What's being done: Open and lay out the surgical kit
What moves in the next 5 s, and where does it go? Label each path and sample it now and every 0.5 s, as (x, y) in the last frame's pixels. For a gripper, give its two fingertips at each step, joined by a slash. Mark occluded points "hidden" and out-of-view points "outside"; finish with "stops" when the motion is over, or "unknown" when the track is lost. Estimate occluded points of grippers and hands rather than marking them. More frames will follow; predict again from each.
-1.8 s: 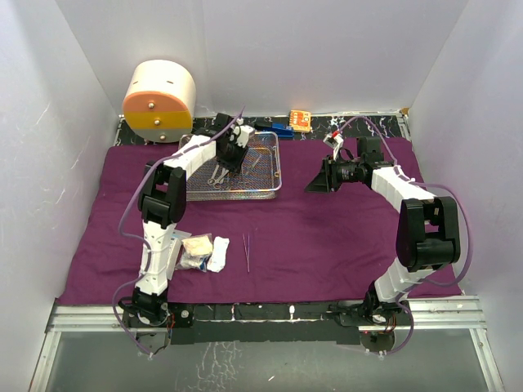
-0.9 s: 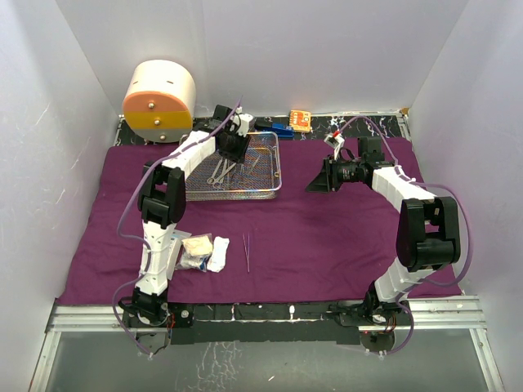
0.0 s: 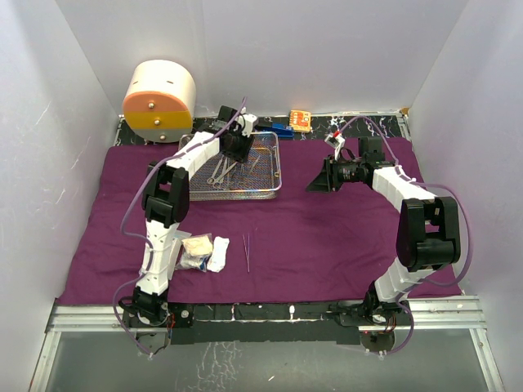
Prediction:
robot's left gripper: (240, 158)/(247, 162) (240, 164)/(246, 167) (240, 165)/(244, 167) (242, 165)/(243, 166) (243, 166)/(245, 167) (249, 162)/(250, 163) stops
robot's right gripper: (306, 188)/(308, 186) (306, 188)/(309, 186) (306, 188)/(309, 186) (307, 188)/(309, 186) (307, 188)/(309, 186) (303, 175)/(306, 173) (274, 164)/(278, 163) (259, 154)/(263, 154) (255, 156)/(260, 156) (250, 158)/(255, 158) (249, 157)/(251, 157)

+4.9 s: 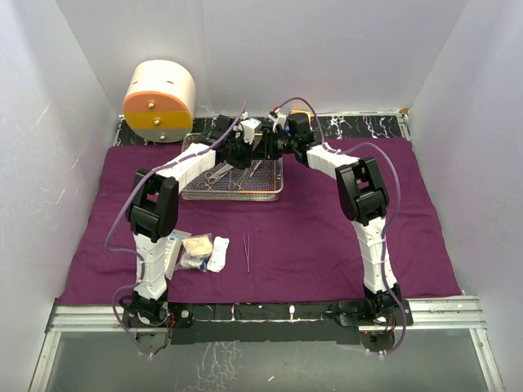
gold-handled needle holder: (240, 173) (244, 166) (247, 160) (266, 183) (290, 224) (298, 255) stops
robot's left gripper: (249, 165)/(251, 166) (249, 164)/(251, 165) (240, 146)/(255, 156) (217, 125)/(237, 138) (198, 142)/(220, 152) (198, 149)/(220, 159) (201, 150)/(221, 160) (201, 150)/(222, 161) (202, 150)/(223, 161) (202, 151)/(223, 163) (210, 158)/(227, 169)
robot's right gripper: (249, 157)/(251, 157) (249, 157)/(250, 157) (248, 148)/(249, 148) (265, 128)/(266, 127) (291, 211)/(291, 210) (292, 232)/(292, 231) (289, 231)/(289, 230) (292, 228)/(292, 228) (292, 226)/(293, 226) (293, 223)/(294, 221) (297, 201)/(301, 195)

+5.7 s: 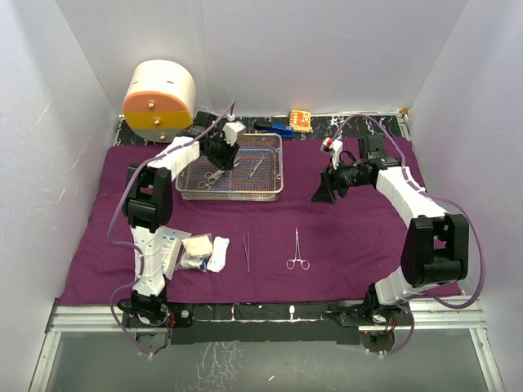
robot's left gripper: (227, 163)/(232, 168) (237, 166)/(242, 171) (235, 168)/(239, 173) (234, 164)/(239, 168) (231, 162)/(236, 166) (231, 162)/(236, 166) (230, 165)/(235, 169) (230, 167)/(233, 169) (231, 167)/(233, 168) (234, 170)/(236, 171) (237, 164)/(238, 166)
robot's right gripper: (311, 199)/(318, 190) (315, 201)/(321, 193) (314, 202)/(320, 194) (314, 204)/(319, 196) (314, 205)/(320, 197) (314, 205)/(320, 197) (314, 205)/(320, 197) (314, 205)/(320, 197) (314, 205)/(320, 197) (313, 203)/(317, 197) (283, 187)/(287, 181)

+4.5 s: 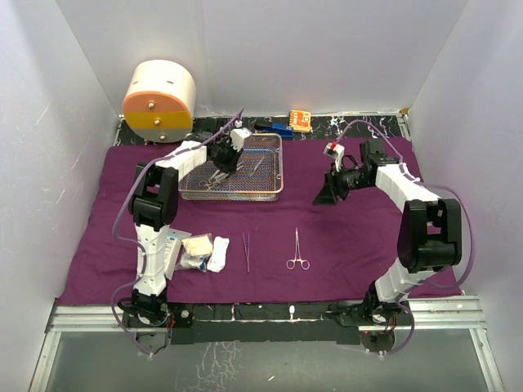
robot's right gripper: (312, 202)/(317, 196) (281, 187)/(285, 180) (260, 161)/(266, 158) (246, 162)/(254, 160) (242, 162)/(249, 161) (247, 157)/(254, 156) (259, 145)/(265, 142) (263, 153)/(269, 150) (264, 152)/(270, 149) (253, 152)/(259, 150) (247, 159)/(254, 158)

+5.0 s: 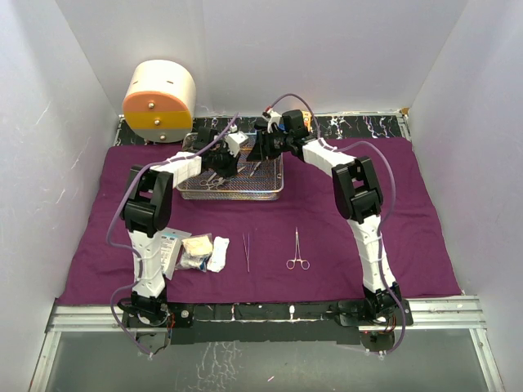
steel surgical scissors: (226, 176) (227, 175) (228, 175) (228, 175) (228, 175) (228, 175) (228, 175) (228, 171) (237, 166) (284, 200) (323, 240)
robot's left gripper: (235, 172)/(237, 173) (236, 171)/(237, 173) (236, 171)/(237, 172) (235, 168)/(237, 170) (235, 169)/(237, 171) (235, 169)/(237, 171) (235, 169)/(237, 171) (234, 166)/(237, 169) (218, 121)/(235, 139) (211, 137)/(231, 154) (212, 147)/(231, 163)
robot's right gripper: (247, 159)/(254, 158) (242, 163)/(249, 162) (240, 163)/(248, 162) (239, 166)/(245, 166) (237, 167)/(243, 167) (237, 165)/(240, 166) (238, 166)/(239, 166) (236, 163)/(237, 163) (240, 137)/(240, 137) (284, 178)/(284, 177) (328, 227)/(328, 226)

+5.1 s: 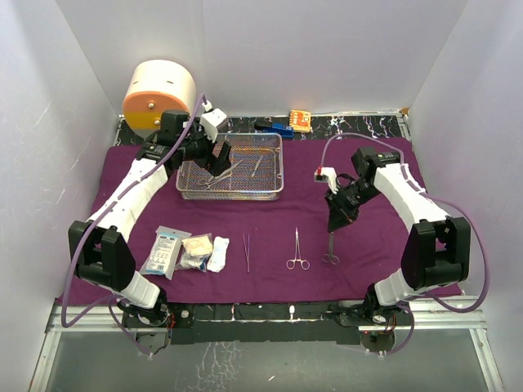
steel surgical scissors: (331, 248) (325, 254) (321, 255) (320, 254) stops
robot's left gripper: (212, 148)/(231, 164) (214, 149)/(233, 167) (215, 150)/(233, 169) (216, 150)/(234, 169) (216, 151)/(234, 171) (217, 152)/(234, 172) (217, 153)/(234, 172) (218, 153)/(235, 173) (218, 155)/(235, 174) (213, 156)/(232, 172) (222, 158)/(235, 169)
robot's right gripper: (328, 230)/(328, 229) (321, 238)/(321, 237) (317, 237)/(317, 236) (315, 235)/(316, 234) (316, 234)/(317, 233) (316, 233)/(317, 231) (316, 233)/(317, 232) (315, 232)/(316, 230) (312, 218)/(312, 217) (309, 185)/(312, 181) (310, 191)/(316, 186)

